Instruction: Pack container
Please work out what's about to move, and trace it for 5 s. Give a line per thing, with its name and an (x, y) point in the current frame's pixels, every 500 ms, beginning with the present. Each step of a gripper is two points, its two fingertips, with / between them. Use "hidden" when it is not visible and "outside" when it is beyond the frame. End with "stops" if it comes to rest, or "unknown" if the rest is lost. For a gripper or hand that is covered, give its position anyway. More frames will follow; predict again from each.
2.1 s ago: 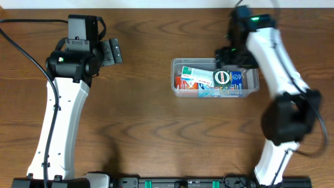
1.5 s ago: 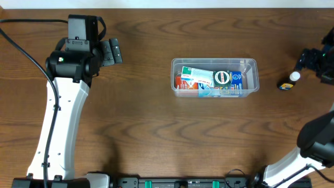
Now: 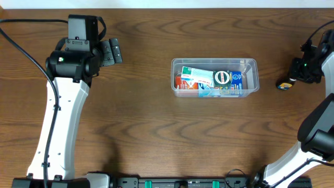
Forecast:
small dark bottle with white cap: (288, 81) (286, 78) (278, 71) (266, 68) (256, 71) (252, 79) (251, 82) (251, 82) (249, 82) (247, 82) (246, 82)
robot's right gripper: (289, 75)/(296, 77) (288, 72)/(294, 74) (280, 58)/(286, 59) (266, 60)/(273, 58) (256, 64)/(259, 58) (251, 74)/(252, 68) (253, 78)/(253, 73) (251, 78)/(251, 73) (251, 78)/(251, 74) (241, 80)/(239, 75) (246, 81)/(244, 76)

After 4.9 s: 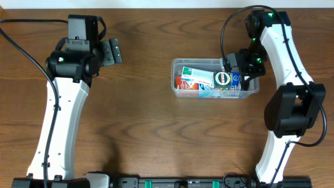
robot's right gripper: (245, 81)/(243, 77) (250, 81)/(249, 76) (252, 81)/(251, 76) (247, 82)/(247, 67) (241, 77)/(243, 59) (267, 53)/(297, 33) (277, 118)/(322, 102) outside/(324, 185) (259, 175)/(306, 160) (242, 107)/(274, 98) (239, 107)/(267, 102)

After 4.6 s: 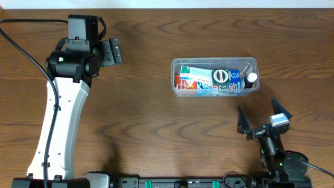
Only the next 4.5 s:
robot's left gripper: (87, 45)/(117, 41) (87, 45)/(117, 41) (87, 45)/(117, 41) (87, 46)/(117, 41) (87, 89)/(116, 84) (93, 99)/(121, 99) (92, 103)/(120, 104) stops

